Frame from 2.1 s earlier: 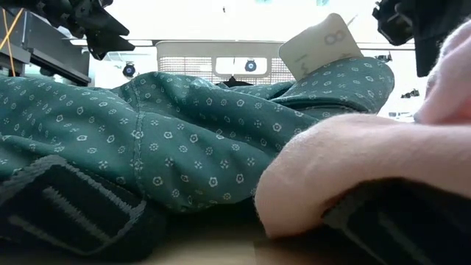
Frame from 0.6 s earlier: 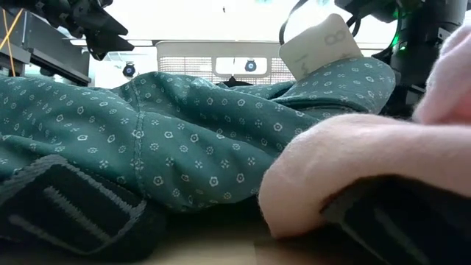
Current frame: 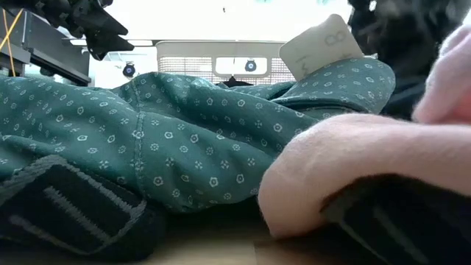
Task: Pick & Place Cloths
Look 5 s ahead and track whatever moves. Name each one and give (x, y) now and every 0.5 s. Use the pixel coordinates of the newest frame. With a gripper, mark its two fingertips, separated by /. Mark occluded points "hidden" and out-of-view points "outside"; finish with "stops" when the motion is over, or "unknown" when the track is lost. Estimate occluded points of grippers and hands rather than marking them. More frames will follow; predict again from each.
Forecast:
dark navy sock: (403, 107) (390, 70) (403, 91) (416, 112) (416, 127) (416, 127) (416, 127) (416, 127) (416, 127) (414, 124) (411, 116)
robot's right gripper: (380, 109)/(380, 109) (358, 25)/(358, 25) outside outside outside outside (454, 123)/outside (464, 184)/outside outside outside (426, 109)/(426, 109)

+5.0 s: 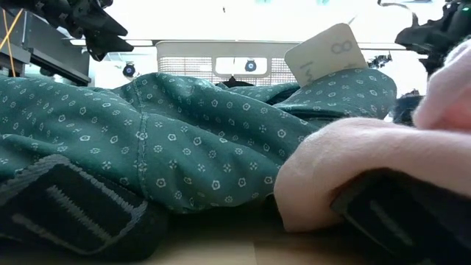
dark navy sock: (411, 116) (394, 103) hidden hidden hidden hidden hidden hidden hidden hidden hidden
robot's right gripper: (426, 109)/(426, 109) (378, 82)/(378, 82) (359, 84)/(359, 84) (358, 109)/(358, 109) (349, 139)/(350, 139) (343, 147)/(349, 146) (343, 127)/(356, 126) (362, 147)/(364, 147) (356, 131)/(361, 130) (370, 121)/(384, 124) (405, 104)/(418, 112)

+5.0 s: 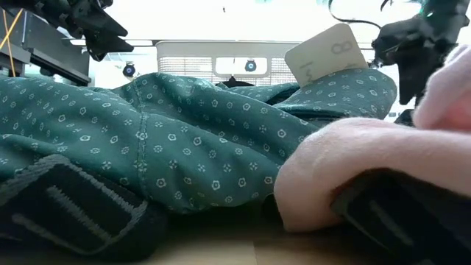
black sock with grey logo: (408, 200) (408, 200) (408, 200) (414, 199) (422, 196) (431, 193) (439, 165) (437, 117) (402, 49) (350, 18) (322, 15)
pink sock: (387, 147) (387, 147) (387, 147) (390, 149) (396, 151) (401, 153) (443, 187) (456, 175) (433, 149) (445, 193) (445, 193)
white and brown striped sock: hidden hidden hidden hidden hidden hidden (404, 164) (405, 174) stops
robot's left gripper: (132, 48)/(126, 35) (132, 48)/(126, 35) (132, 48)/(126, 35) (131, 49)/(125, 36) (130, 50)/(125, 37) (130, 50)/(125, 37) (130, 50)/(125, 36) (131, 50)/(125, 36) (131, 49)/(126, 35) (135, 43)/(129, 29) (155, 23)/(149, 10)
robot's right gripper: (405, 104)/(418, 112) (445, 84)/(446, 103) (466, 110)/(469, 134) (451, 128)/outside (430, 194)/(454, 217) (465, 216)/(458, 212) outside outside outside outside outside

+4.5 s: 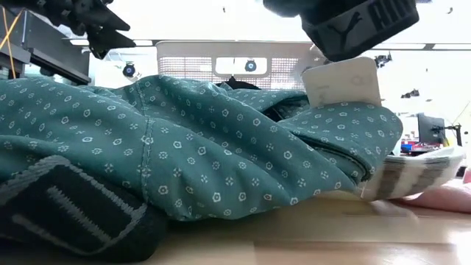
black sock with grey logo: (350, 18) (322, 15) (294, 12) (277, 9) (264, 8) (252, 9) (249, 11) (247, 11) (246, 12) (224, 16) (171, 26)
robot's left gripper: (135, 43)/(129, 29) (155, 23)/(149, 10) (177, 6)/outside outside outside outside outside outside outside outside (176, 3)/(177, 3)

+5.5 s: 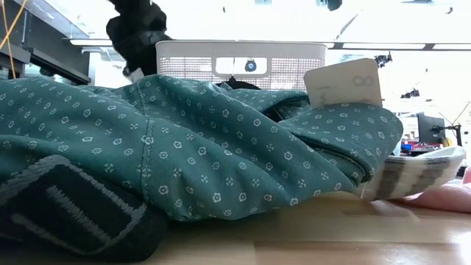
black sock with grey logo: (140, 40) (127, 74) (124, 99) hidden hidden hidden hidden hidden hidden hidden hidden
robot's left gripper: (152, 25)/(153, 26) (140, 62)/(142, 62) (137, 92)/(138, 93) (133, 106)/(134, 106) (137, 121)/(138, 121) (134, 137)/(136, 137) (131, 134)/(143, 134) (132, 102)/(143, 101) (131, 64)/(137, 59) (134, 48)/(137, 40) (134, 46)/(137, 38)
robot's right gripper: outside outside outside outside outside outside outside outside outside/(311, 20) outside/(380, 34) outside/(434, 121)

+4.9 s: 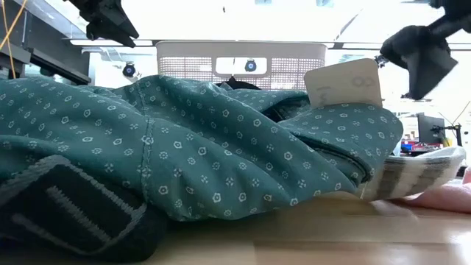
pink sock: (445, 193) (444, 195) (442, 194) (449, 158) (456, 123) hidden hidden hidden hidden hidden hidden
robot's right gripper: outside/(422, 98) outside/(459, 195) outside outside outside (437, 99)/(437, 99) (383, 103)/(383, 103) (352, 115)/(352, 115) (344, 143)/(344, 143) (345, 154)/(347, 154) (341, 142)/(353, 142)

